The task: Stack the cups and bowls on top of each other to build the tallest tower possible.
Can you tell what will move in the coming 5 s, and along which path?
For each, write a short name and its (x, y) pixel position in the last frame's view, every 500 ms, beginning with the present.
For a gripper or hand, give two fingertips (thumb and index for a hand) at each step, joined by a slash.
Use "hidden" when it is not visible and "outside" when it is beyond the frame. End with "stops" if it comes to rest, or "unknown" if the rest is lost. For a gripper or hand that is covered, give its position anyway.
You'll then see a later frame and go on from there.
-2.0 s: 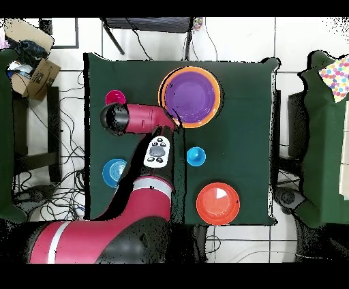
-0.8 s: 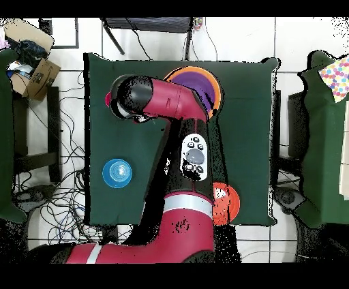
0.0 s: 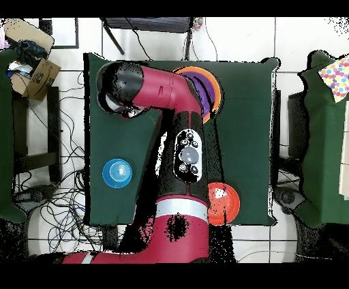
gripper: (131, 106)/(131, 106) (124, 93)/(124, 93) (128, 81)/(128, 81) (136, 72)/(136, 72) (141, 66)/(141, 66) (152, 65)/(152, 65) (164, 67)/(164, 67) (179, 75)/(179, 75) (190, 78)/(190, 78) (190, 80)/(190, 80) (186, 80)/(186, 80)

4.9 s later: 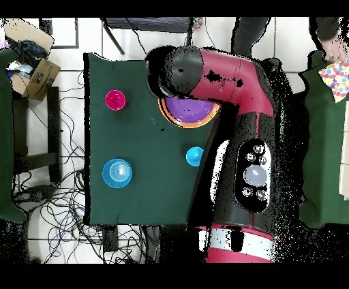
polka-dot bag: (336, 78) (341, 83) (345, 86) hidden hidden hidden hidden hidden hidden hidden hidden
human hand: (328, 60)/(338, 62) (333, 83)/(344, 83) (336, 91)/(347, 91) outside outside outside outside outside outside outside outside
gripper: (187, 80)/(187, 80) (187, 80)/(187, 80) (195, 81)/(195, 81) (199, 82)/(199, 82) (197, 81)/(197, 81) (193, 80)/(193, 80) (193, 82)/(193, 82) (196, 92)/(196, 92) (199, 97)/(199, 97) (200, 96)/(200, 96) (201, 93)/(201, 93)

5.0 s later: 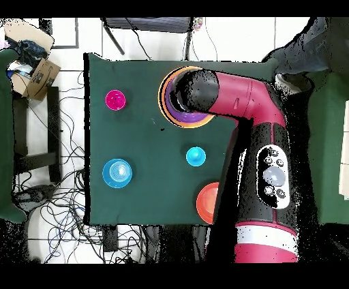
gripper: (201, 93)/(201, 93) (201, 89)/(201, 89) (198, 92)/(198, 92) (194, 96)/(194, 96) (192, 95)/(192, 95) (192, 95)/(192, 95) (192, 96)/(192, 96) (192, 96)/(192, 96) (193, 96)/(193, 96) stops

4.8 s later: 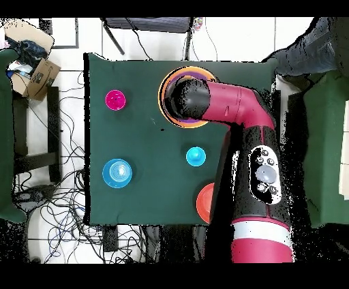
small orange cup: (187, 88) (188, 87) (188, 85) (189, 83) (189, 84) (188, 86) (187, 91) (187, 94) (188, 95) (189, 94) (197, 93)
gripper: (194, 96)/(194, 96) (195, 95)/(195, 95) (195, 93)/(195, 93) (196, 91)/(196, 91) (195, 91)/(195, 91) (195, 94)/(195, 94) (194, 100)/(194, 100) (194, 103)/(194, 103) (194, 103)/(194, 103) (195, 102)/(195, 102) (202, 100)/(202, 100)

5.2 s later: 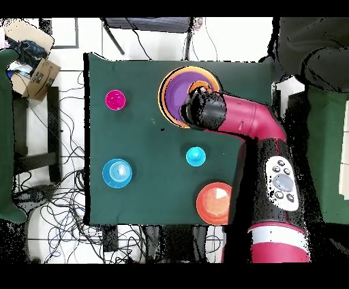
small orange cup: (200, 93) (209, 93) (209, 95) (203, 100) (198, 99) (197, 99) (196, 99) (193, 98) (193, 98) (193, 98) (193, 95)
gripper: (208, 100)/(208, 100) (216, 100)/(216, 100) (214, 104)/(214, 104) (207, 107)/(207, 107) (204, 106)/(204, 106) (204, 106)/(204, 106) (202, 106)/(202, 106) (199, 105)/(199, 105) (199, 105)/(199, 105) (199, 105)/(199, 105) (200, 102)/(200, 102)

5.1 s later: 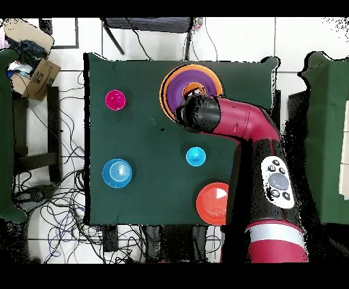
gripper: (200, 101)/(200, 101) (200, 100)/(200, 100) (197, 99)/(198, 101) (195, 95)/(200, 105) (195, 95)/(200, 105) (196, 94)/(202, 104) (196, 91)/(202, 102) (192, 90)/(198, 101) (192, 88)/(198, 99) (194, 83)/(201, 95) (193, 87)/(201, 100)

